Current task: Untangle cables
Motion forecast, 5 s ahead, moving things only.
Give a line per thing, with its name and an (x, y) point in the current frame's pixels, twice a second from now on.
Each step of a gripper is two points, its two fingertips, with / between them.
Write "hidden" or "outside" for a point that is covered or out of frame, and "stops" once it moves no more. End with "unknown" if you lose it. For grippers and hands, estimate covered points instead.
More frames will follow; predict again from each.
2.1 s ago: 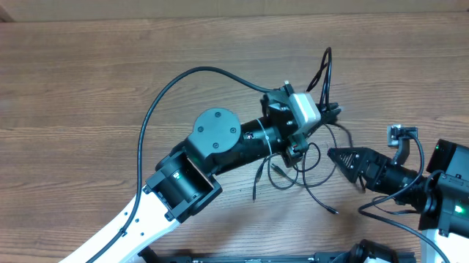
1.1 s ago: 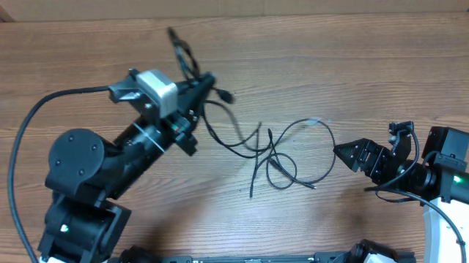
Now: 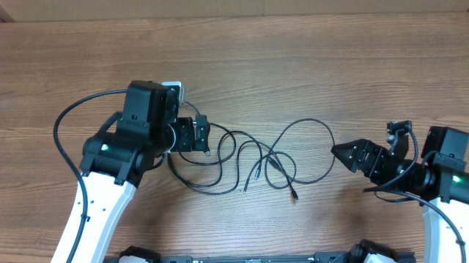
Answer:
black cable with silver plugs: (205, 155) (205, 155) (205, 155) (205, 155) (205, 156) (205, 156) (202, 155) (193, 126) (178, 123) (160, 136) (162, 137)
thick black cable: (229, 167) (229, 167) (229, 167) (229, 167) (229, 168) (229, 168) (230, 168) (237, 165) (268, 136) (318, 137) (325, 130)
thin black USB cable: (292, 156) (292, 156) (292, 156) (292, 156) (292, 156) (292, 156) (292, 156) (292, 156) (295, 155) (307, 150) (311, 153)
robot's left gripper: (170, 127)/(208, 127) (173, 129)/(210, 127) (184, 138)/(219, 136) (193, 149)/(226, 146) (202, 154)/(230, 151) (213, 155)/(221, 154) (216, 155)/(216, 155) (178, 109)/(179, 109) (131, 108)/(131, 108) (49, 135)/(49, 135) (70, 125)/(71, 125)
robot's right gripper: (334, 150)/(356, 163) (283, 146)/(305, 145) (238, 163)/(263, 162) (224, 172)/(244, 168) (229, 175)/(233, 174) (231, 175)/(231, 175) (241, 176)/(241, 176) (256, 166)/(257, 166) (325, 124)/(325, 124) (400, 109)/(400, 109) (386, 92)/(386, 92)

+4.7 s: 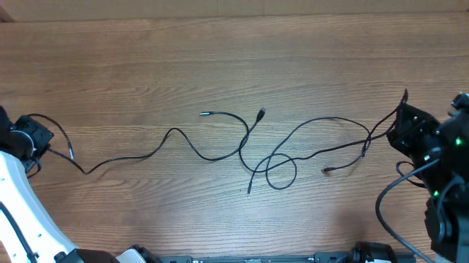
black cable with silver plugs: (150, 142) (170, 133) (203, 126) (215, 128) (221, 132) (225, 136) stops
thick black cable: (327, 140) (323, 123) (358, 98) (379, 87) (392, 103) (403, 124) (407, 133) (407, 133) (407, 133) (424, 129) (440, 125)
robot's left gripper: (43, 142)/(43, 142) (103, 114)/(103, 114) (161, 114)/(162, 114) (184, 126)/(185, 126) (205, 130)/(206, 130) (214, 133)/(218, 133) (216, 133)/(220, 134) stops
robot's right gripper: (401, 108)/(401, 108) (378, 79)/(378, 79) (436, 13)/(436, 13) outside outside outside outside (463, 97)/outside (431, 125)/(451, 157) (413, 148)/(427, 171) (429, 152)/(429, 152)

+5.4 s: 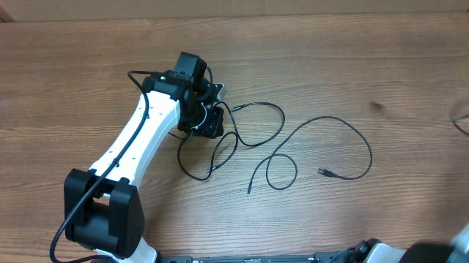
thick black cable: (453, 121) (452, 142) (452, 163) (451, 183) (450, 186) stops
robot's left gripper: (216, 132)/(222, 133) (216, 133)/(222, 133) (217, 135)/(220, 135) (218, 134)/(220, 135) (218, 134)/(220, 134) (204, 133)/(233, 136) (186, 137)/(220, 138) (147, 135)/(182, 128) stops
robot's right gripper: outside outside outside outside outside outside (388, 85)/(415, 90) (290, 113)/(315, 96) (254, 135)/(270, 115) (227, 149)/(239, 128) (235, 144)/(235, 144)

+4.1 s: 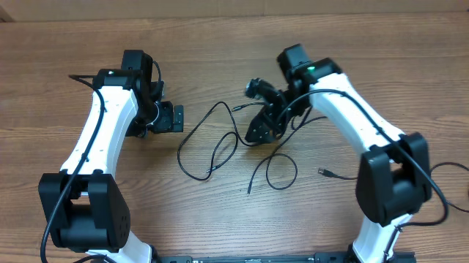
black cable with silver plugs: (227, 137) (224, 140) (220, 143) (265, 114) (331, 83) (434, 94) (460, 91) (465, 94) (463, 107) (462, 120) (460, 133)
robot's right gripper: (247, 138)/(262, 117) (224, 147)/(230, 134) (243, 147)/(243, 147) (278, 101)/(278, 101) (366, 66)/(366, 66) (464, 76)/(464, 76) outside outside outside outside (450, 45)/outside

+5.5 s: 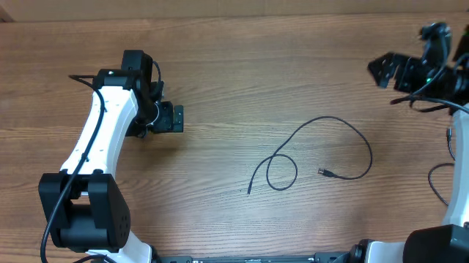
thin black USB cable: (311, 153) (311, 153) (311, 153) (311, 153) (311, 153) (311, 153) (310, 153) (309, 151) (305, 147) (301, 143) (318, 129)
robot's right gripper: (369, 68)/(403, 76) (330, 104)/(361, 111) (291, 133)/(320, 139) (297, 144)/(329, 154) (278, 139)/(308, 150) (269, 140)/(294, 154) (268, 139)/(292, 153) (257, 121)/(277, 136) (251, 126)/(254, 129) (255, 126)/(255, 126) (288, 79)/(288, 79)

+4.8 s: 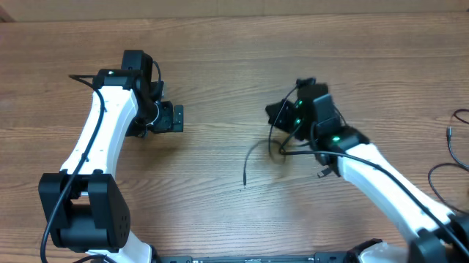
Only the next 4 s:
thin black USB cable: (299, 140) (347, 111) (396, 82) (430, 79) (444, 88) (446, 99) (446, 102) (445, 105) (444, 110)
robot's right gripper: (270, 106)/(270, 106) (348, 26)/(348, 26) (465, 13)/(465, 13) outside outside outside outside outside outside

